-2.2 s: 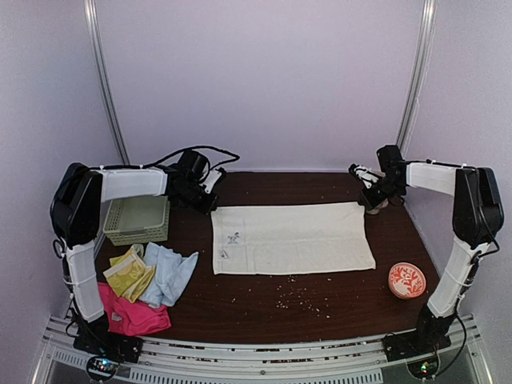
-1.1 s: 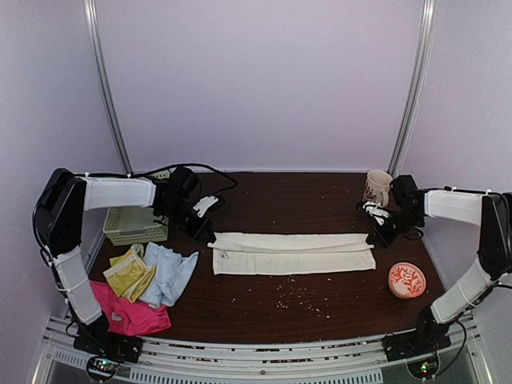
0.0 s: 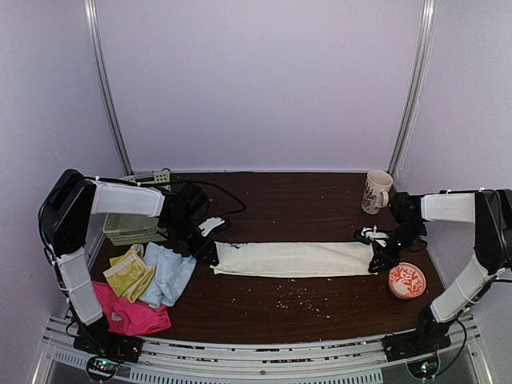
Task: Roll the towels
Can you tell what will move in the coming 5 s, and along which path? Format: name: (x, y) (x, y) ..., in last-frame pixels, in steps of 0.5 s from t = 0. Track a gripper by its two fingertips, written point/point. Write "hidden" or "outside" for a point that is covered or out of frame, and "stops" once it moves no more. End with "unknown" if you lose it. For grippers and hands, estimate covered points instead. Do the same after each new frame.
white towel with blue embroidery: (294, 259) (294, 259) (294, 259) (294, 259) (294, 259) (293, 257) (292, 252) (292, 250) stops
robot's left gripper: (213, 260)/(218, 264) (216, 237)/(221, 241) (192, 240)/(201, 242) (205, 244)/(212, 243) (214, 242)/(219, 240) (218, 240)/(218, 240) (217, 231)/(217, 231) (214, 218)/(219, 218) (239, 231)/(241, 231) (232, 236)/(235, 236) (228, 223)/(233, 224)
robot's right gripper: (369, 270)/(371, 265) (365, 247)/(368, 242) (363, 243)/(367, 240) (363, 241)/(368, 238) (361, 243)/(366, 240) (362, 248)/(366, 245) (361, 242)/(366, 240) (359, 231)/(363, 228) (348, 238)/(352, 235) (352, 243)/(356, 239) (352, 233)/(356, 228)

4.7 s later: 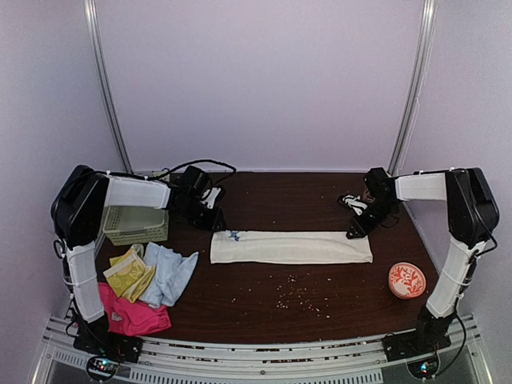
robot's left gripper: (221, 228)/(226, 229) (224, 242)/(228, 243) (223, 249)/(227, 251) (223, 249)/(227, 250) (224, 249)/(227, 250) (210, 246)/(217, 247) (214, 257)/(219, 257) (213, 259)/(213, 259) (207, 251)/(213, 251) (226, 228)/(226, 228) (229, 238)/(229, 238)
robot's right gripper: (347, 236)/(352, 233) (361, 256)/(366, 247) (366, 261)/(369, 252) (371, 258)/(371, 258) (374, 271)/(375, 270) (369, 267)/(371, 258) (367, 248)/(371, 241) (366, 244)/(371, 238) (367, 248)/(371, 241) (362, 235)/(367, 229) (367, 248)/(372, 242)

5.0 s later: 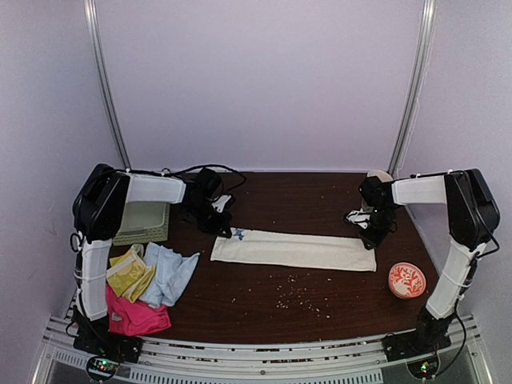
white towel with blue embroidery: (294, 250) (290, 247) (286, 244) (283, 241) (284, 239) (297, 239) (306, 239) (306, 239) (308, 238) (316, 231) (308, 232)
robot's left gripper: (229, 236)/(229, 236) (238, 207)/(238, 207) (231, 209)/(231, 209) (217, 225)/(217, 225) (211, 234)/(211, 234) (212, 242)/(212, 242) (214, 242)/(214, 242) stops
robot's right gripper: (367, 248)/(372, 242) (346, 262)/(350, 255) (342, 268)/(345, 262) (358, 237)/(363, 230) (358, 249)/(362, 245) (385, 244)/(390, 240) (381, 234)/(389, 231) (376, 238)/(384, 235) (378, 234)/(379, 234) (382, 200)/(382, 200) (339, 211)/(340, 211)

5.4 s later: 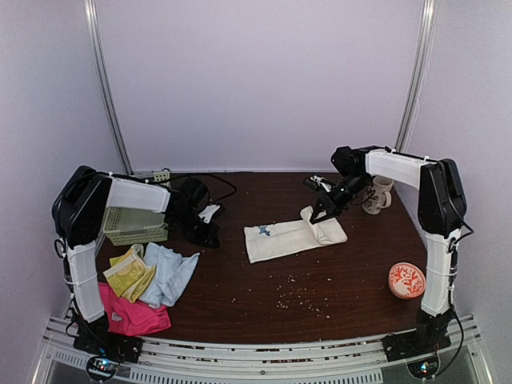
white towel with blue embroidery: (297, 236) (290, 236) (286, 237) (284, 237) (283, 237) (282, 237) (282, 237) (282, 237) (280, 240) (274, 245) (271, 247)
robot's left gripper: (219, 247)/(219, 247) (225, 247)/(225, 247) (236, 247)/(236, 247) (239, 248)/(239, 248) (240, 248)/(240, 248) (231, 246)/(231, 246) (251, 213)/(251, 213) (263, 235)/(263, 235) (254, 238)/(254, 238) (257, 211)/(257, 212) (264, 243)/(264, 243)
robot's right gripper: (312, 222)/(312, 222) (285, 224)/(285, 224) (265, 229)/(265, 229) (259, 238)/(260, 238) (252, 235)/(257, 235) (260, 224)/(265, 222) (309, 174)/(326, 167) (298, 210)/(302, 208) (307, 233)/(310, 231) (289, 254)/(293, 251) (303, 235)/(307, 232)

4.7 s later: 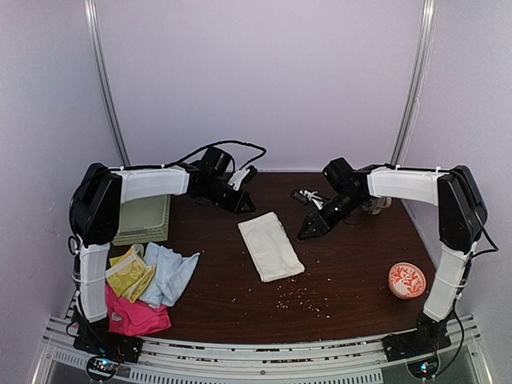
white towel with blue embroidery: (271, 247) (271, 247) (273, 248) (276, 249) (279, 250) stops
robot's left gripper: (255, 211)/(255, 211) (269, 262)/(269, 262) (267, 285)/(267, 285) (261, 271)/(261, 271) (274, 257)/(274, 257) (279, 274)/(279, 274) (301, 257)/(301, 257) (307, 273)/(308, 274) (269, 209)/(281, 225) (243, 259)/(250, 277) (241, 268)/(248, 286)
robot's right gripper: (298, 239)/(302, 236) (295, 213)/(299, 212) (264, 223)/(267, 223) (282, 225)/(285, 225) (284, 213)/(287, 212) (283, 226)/(286, 225) (287, 206)/(291, 204) (317, 205)/(321, 203) (338, 214)/(343, 204) (307, 271)/(307, 256) (295, 281)/(294, 267)

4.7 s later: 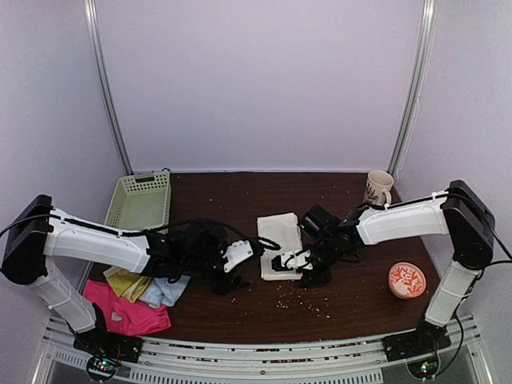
white towel with blue embroidery: (280, 247) (279, 246) (280, 250) (280, 253) (280, 253) (281, 253) (282, 255) (287, 260) stops
robot's left gripper: (243, 266)/(250, 284) (243, 268)/(250, 285) (271, 286)/(272, 306) (286, 281)/(286, 298) (283, 280)/(284, 298) (283, 281)/(283, 294) (284, 283)/(284, 288) (294, 287)/(294, 288) stops
robot's right gripper: (300, 287)/(298, 271) (292, 275)/(291, 272) (293, 283)/(292, 282) (293, 286)/(293, 286) (293, 287)/(293, 286) (293, 287)/(293, 287) (294, 288)/(294, 288) (315, 268)/(312, 263) (345, 233)/(347, 226) (317, 287)/(314, 279) (300, 291)/(297, 279)

